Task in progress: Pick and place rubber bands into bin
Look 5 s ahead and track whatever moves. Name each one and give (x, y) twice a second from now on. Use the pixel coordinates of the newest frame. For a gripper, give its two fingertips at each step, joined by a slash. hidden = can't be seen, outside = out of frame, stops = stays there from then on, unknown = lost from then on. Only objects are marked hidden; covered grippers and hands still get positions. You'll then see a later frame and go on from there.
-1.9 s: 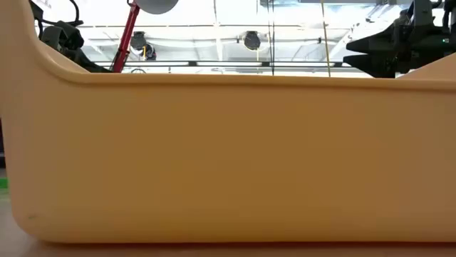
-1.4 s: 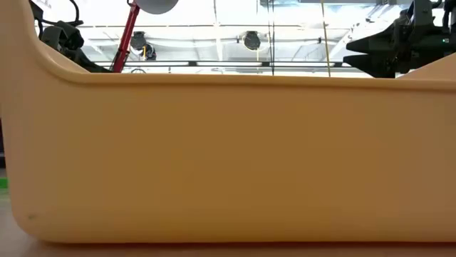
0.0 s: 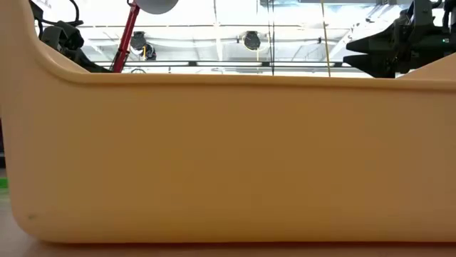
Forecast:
right gripper: (346, 46)/(343, 59) (345, 49)/(343, 61) (344, 52)/(343, 62) (353, 72)/(344, 78) (367, 102)/(347, 103) (381, 132)/(349, 128) (380, 150)/(359, 148) (378, 168)/(369, 167) (381, 139)/(374, 139) outside outside

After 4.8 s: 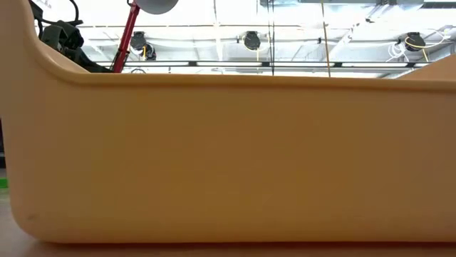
teal rubber band: hidden hidden (272, 32) (238, 53) (230, 66) (238, 75) (234, 79) hidden hidden hidden hidden
left gripper: (115, 73)/(111, 83) (115, 73)/(111, 83) (115, 73)/(111, 83) (115, 73)/(111, 83) (115, 73)/(111, 83) (115, 73)/(111, 83) (116, 73)/(112, 83) (117, 65)/(109, 72) (114, 44)/(100, 44) (112, 23)/(91, 17) (110, 11)/(85, 0)
right gripper: outside outside outside (223, 54)/(227, 59) (234, 67)/(238, 72) (252, 89)/(257, 93) (242, 58)/(251, 80) (243, 11)/(235, 49) outside outside outside

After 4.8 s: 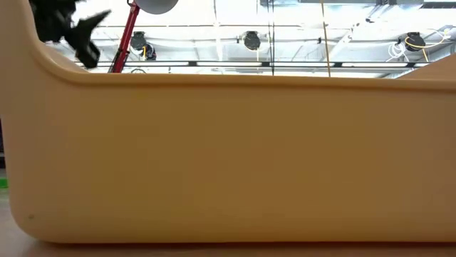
orange plastic bin: (232, 153) (232, 153) (232, 153) (232, 153) (232, 153) (232, 153) (232, 153) (232, 153) (232, 153) (232, 153) (223, 123)
green rubber band: (3, 183) (3, 183) (3, 183) (3, 183) (3, 182) (2, 179) (1, 176) (1, 133) hidden (202, 44) hidden
left gripper: (110, 11)/(85, 0) outside outside outside (57, 167)/(26, 170) (47, 175)/(28, 177) (37, 182)/(30, 183) (48, 111)/(41, 113) outside (207, 29)/(203, 34) (170, 77)/(163, 81)

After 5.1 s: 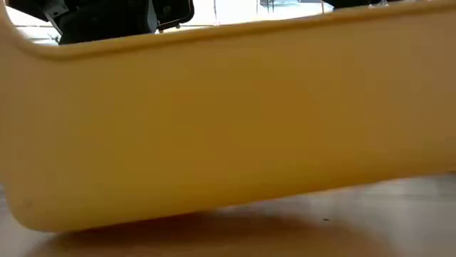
orange plastic bin: (221, 116) (224, 137) (227, 155) stops
left gripper: (160, 89)/(153, 93) (190, 67)/(184, 71) (214, 49)/(209, 54) outside outside outside outside (119, 9)/(89, 0) stops
right gripper: outside outside (333, 1)/(319, 3) (344, 6)/(324, 18) (354, 11)/(330, 34) (343, 59)/(351, 34) (388, 118)/(349, 118) (392, 161)/(353, 157) (384, 165)/(359, 163) (376, 169)/(366, 169) outside

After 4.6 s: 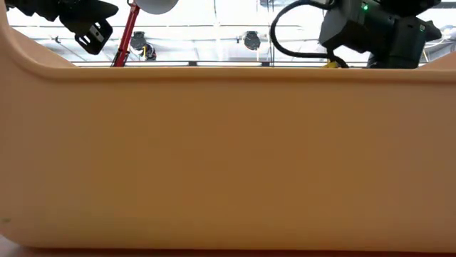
turquoise rubber band: hidden hidden hidden hidden hidden hidden (288, 64) (312, 64) hidden hidden hidden
left gripper: (119, 9)/(89, 0) (119, 9)/(89, 0) (119, 9)/(89, 0) (119, 9)/(89, 0) (119, 9)/(89, 0) (119, 9)/(89, 0) (119, 9)/(89, 0) (119, 9)/(89, 0) (119, 9)/(89, 0) (108, 67)/(75, 64) (98, 129)/(63, 132)
right gripper: (374, 170)/(367, 170) outside outside outside outside outside (299, 93)/(292, 89) (313, 101)/(288, 86) (289, 21)/(276, 43) outside outside

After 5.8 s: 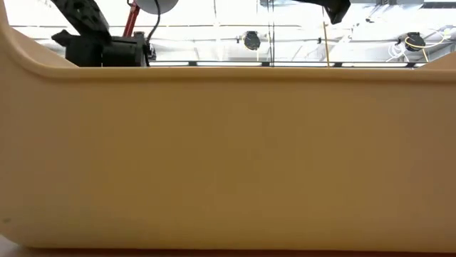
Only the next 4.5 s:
black rubber band: hidden hidden hidden hidden (105, 39) hidden hidden hidden hidden (239, 57)
left gripper: (114, 161)/(78, 163) (106, 165)/(89, 167) (105, 136)/(98, 138) (112, 58)/(105, 60) (117, 11)/(110, 13) outside outside outside outside (208, 94)/(199, 96)

